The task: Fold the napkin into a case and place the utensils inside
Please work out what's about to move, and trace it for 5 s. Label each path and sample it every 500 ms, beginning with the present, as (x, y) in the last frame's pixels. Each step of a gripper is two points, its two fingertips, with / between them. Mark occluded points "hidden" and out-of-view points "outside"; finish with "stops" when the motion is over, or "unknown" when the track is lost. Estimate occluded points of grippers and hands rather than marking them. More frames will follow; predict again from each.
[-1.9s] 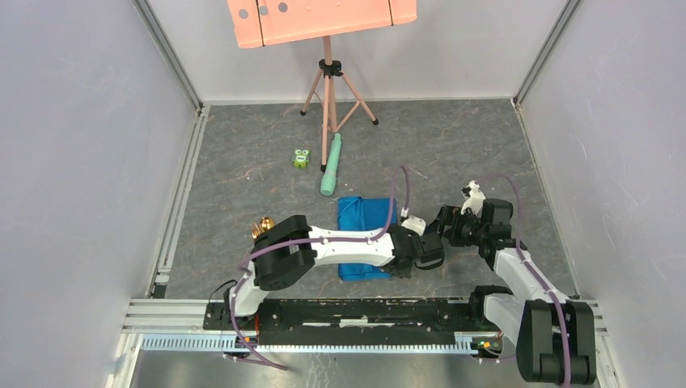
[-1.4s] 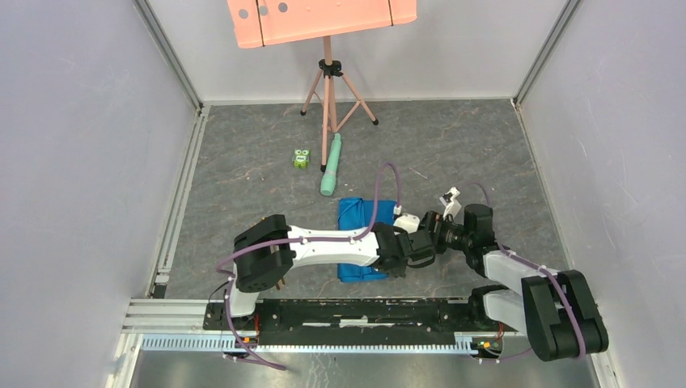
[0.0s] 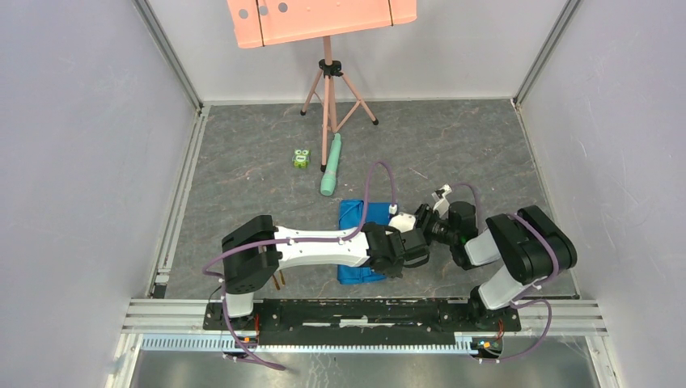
robot's left gripper: (390, 270)/(390, 270) (392, 271)/(392, 271) (353, 246)/(367, 247) (360, 222)/(360, 222) (357, 222)/(357, 222) (357, 222)/(357, 222) (337, 213)/(346, 209) (338, 225)/(343, 222) (344, 227)/(344, 227) (335, 227)/(339, 225) (331, 212)/(344, 208)
robot's right gripper: (390, 229)/(395, 233) (391, 228)/(391, 228) (388, 223)/(388, 223) (389, 217)/(389, 217) (381, 212)/(381, 212) (358, 223)/(358, 223) (359, 223)/(359, 223) (353, 220)/(353, 220) (348, 227)/(348, 227) (342, 230)/(346, 229) (340, 228)/(346, 225)

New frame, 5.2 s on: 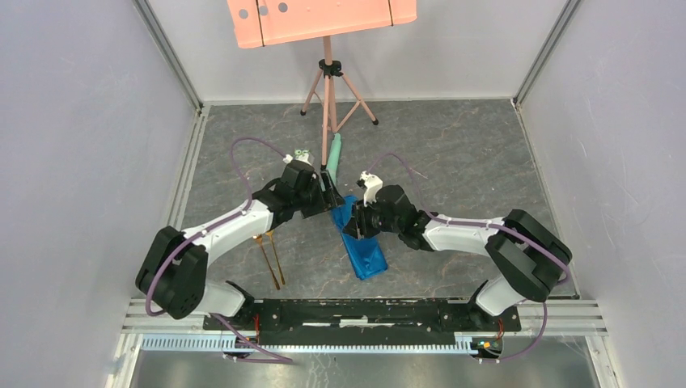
robot's left gripper: (325, 208)/(344, 202) (325, 211)/(344, 205) (332, 211)/(343, 207) (341, 208)/(341, 208) (348, 207)/(348, 207) (348, 205)/(348, 205) (349, 205)/(349, 205) (349, 205)/(349, 205) (349, 205)/(349, 205) (349, 206)/(349, 206) (336, 208)/(348, 202)
robot's right gripper: (344, 229)/(350, 226) (351, 243)/(356, 240) (351, 254)/(355, 251) (355, 261)/(359, 259) (355, 254)/(367, 243) (345, 218)/(355, 211) (344, 215)/(351, 210) (348, 211)/(348, 211) (339, 214)/(349, 207) (344, 212)/(350, 208) (349, 210)/(349, 210)

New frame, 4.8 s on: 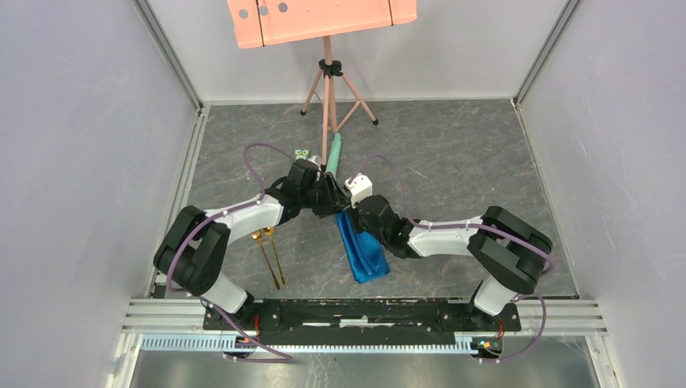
robot's left gripper: (342, 209)/(352, 204) (321, 211)/(332, 209) (338, 214)/(345, 216) (341, 212)/(343, 213) (340, 209)/(340, 209) (340, 212)/(340, 212) (342, 213)/(342, 213) stops

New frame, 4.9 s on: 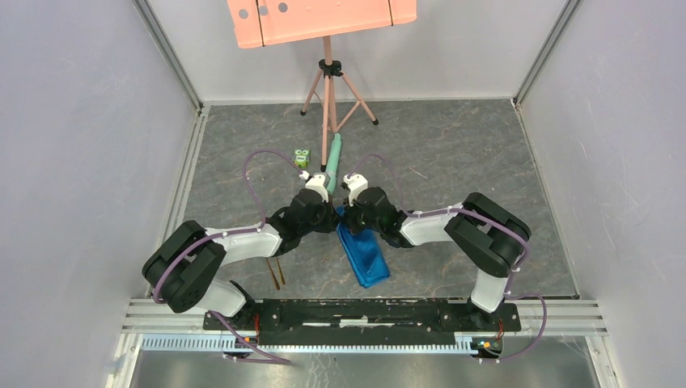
robot's left gripper: (342, 218)/(342, 218) (337, 218)/(337, 218) (329, 212)/(335, 212) (329, 214)/(334, 214) (336, 214)/(340, 214) (323, 220)/(332, 216) (326, 233)/(332, 230) (331, 234)/(333, 233) (333, 235)/(333, 235) (326, 236)/(329, 234) (323, 209)/(324, 209)

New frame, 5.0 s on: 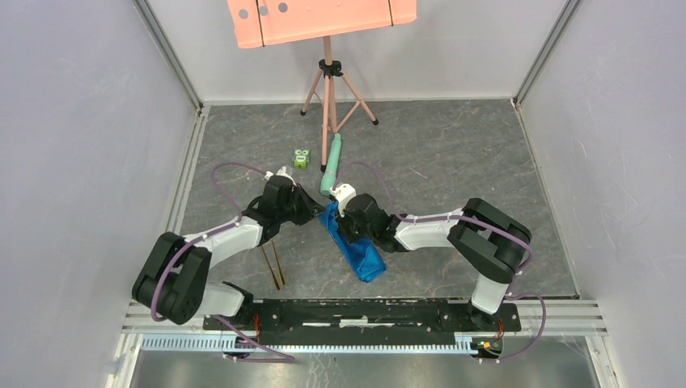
blue cloth napkin: (352, 242) (353, 242) (353, 242) (353, 241) (351, 241) (346, 257) (354, 261) (362, 256) (365, 251) (365, 243) (364, 241)
robot's left gripper: (324, 209)/(325, 209) (332, 214)/(332, 214) (332, 213)/(332, 213) (332, 213)/(332, 213) (312, 208)/(321, 204) (292, 208)/(303, 203) (297, 212)/(307, 208) (326, 221)/(335, 218) (350, 223)/(355, 221) (347, 212)/(353, 210) (348, 211)/(355, 208)
robot's right gripper: (339, 229)/(339, 229) (339, 231)/(339, 230) (335, 247)/(346, 235) (337, 241)/(342, 235) (342, 234)/(342, 234) (333, 250)/(333, 250) (348, 248)/(348, 248) (363, 229)/(371, 227) (365, 254)/(371, 248) (385, 250)/(389, 247) (376, 256)/(381, 252)

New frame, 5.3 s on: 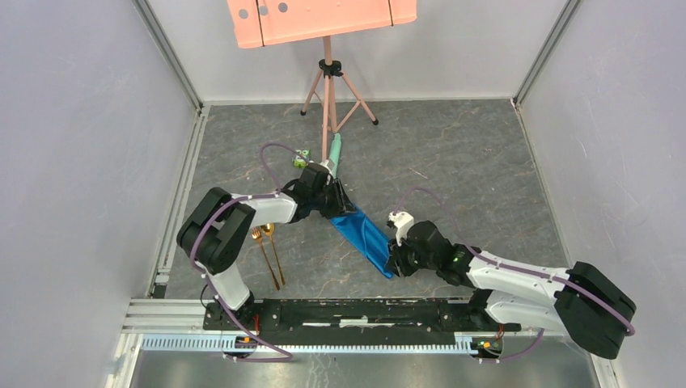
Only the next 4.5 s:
blue cloth napkin: (364, 241) (363, 238) (377, 224) (390, 210) (389, 207) (388, 203) (386, 200) (381, 197) (373, 197) (372, 198)
robot's left gripper: (349, 212)/(355, 210) (338, 200)/(349, 198) (324, 209)/(335, 206) (338, 213)/(350, 211) (359, 192)/(370, 192) (357, 196)/(367, 196) (356, 199)/(366, 198) (361, 220)/(368, 219) (328, 219)/(341, 217) (263, 234)/(288, 222)
robot's right gripper: (386, 266)/(389, 263) (382, 261)/(390, 255) (401, 237)/(415, 234) (405, 183)/(424, 179) (418, 219)/(431, 221) (411, 198)/(420, 200) (409, 182)/(423, 183) (394, 196)/(404, 197) (375, 188)/(384, 188) (378, 182)/(395, 176)

